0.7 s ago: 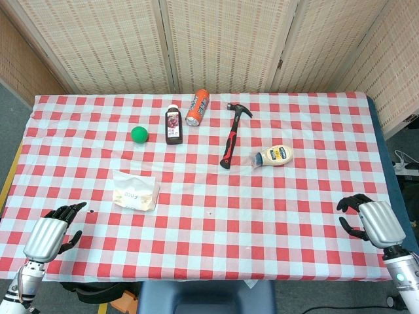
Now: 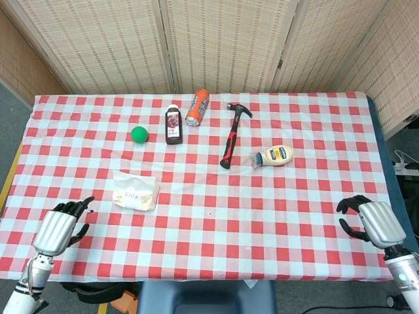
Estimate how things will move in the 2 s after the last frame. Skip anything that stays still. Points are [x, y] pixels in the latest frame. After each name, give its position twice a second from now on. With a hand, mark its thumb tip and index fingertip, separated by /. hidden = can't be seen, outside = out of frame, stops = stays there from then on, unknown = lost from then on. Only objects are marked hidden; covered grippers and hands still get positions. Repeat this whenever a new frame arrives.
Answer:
white tissue sheet: [134, 181] [134, 181] [135, 181] [113, 184] [76, 190]
left robot hand: [88, 225]/[94, 198] [120, 203]/[129, 177] [139, 193]/[146, 176] [114, 193]/[116, 182] [66, 196]/[66, 186]

